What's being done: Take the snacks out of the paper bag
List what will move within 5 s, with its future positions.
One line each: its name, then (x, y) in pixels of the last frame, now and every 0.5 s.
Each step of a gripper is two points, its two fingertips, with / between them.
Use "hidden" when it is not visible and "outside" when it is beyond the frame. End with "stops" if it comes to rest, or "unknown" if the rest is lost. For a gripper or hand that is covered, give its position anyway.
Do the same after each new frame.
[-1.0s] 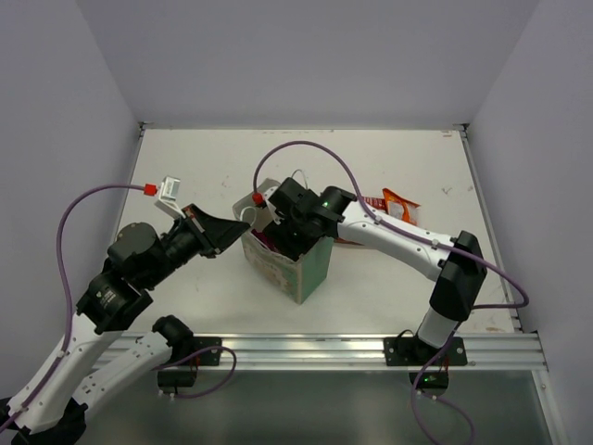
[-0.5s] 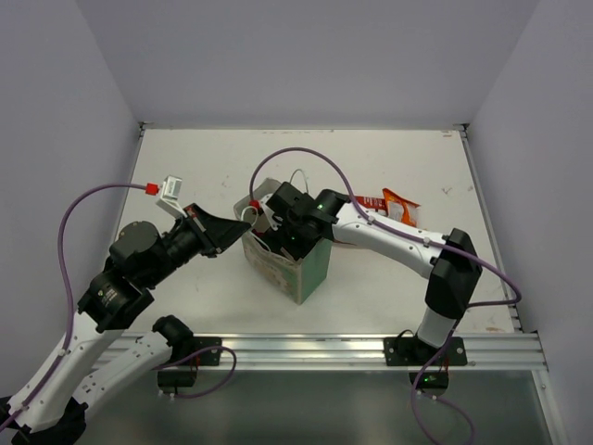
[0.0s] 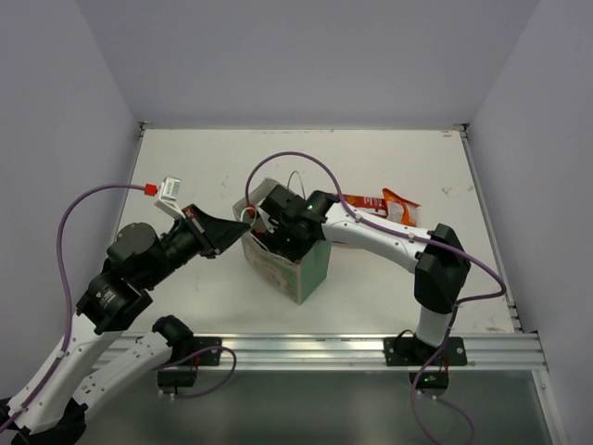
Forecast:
purple snack bag: (276, 247) (276, 247) (276, 247) (276, 247) (276, 247) (279, 241) (272, 209) (309, 169) (423, 137) hidden (378, 208)
red chip bag: (357, 221) (357, 221) (357, 221) (357, 221) (357, 221) (357, 221) (357, 221) (357, 221) (357, 221) (355, 221) (341, 220)
robot's left gripper: (248, 224)/(248, 224) (248, 224)/(248, 224) (247, 224)/(248, 224) (248, 224)/(248, 224) (248, 224)/(248, 224) (248, 227)/(248, 227) (249, 230)/(249, 230) (247, 228)/(247, 228) (247, 228)/(248, 228) (238, 232)/(249, 229) (209, 242)/(224, 238)
robot's right gripper: (282, 271)/(300, 250) (280, 271)/(298, 250) (278, 272)/(295, 253) (281, 269)/(294, 255) (286, 262)/(289, 259) (290, 254)/(290, 254) (280, 214)/(281, 213) (312, 177)/(312, 176) (423, 153)/(424, 153) (413, 195)/(415, 195) (375, 196)/(407, 197)

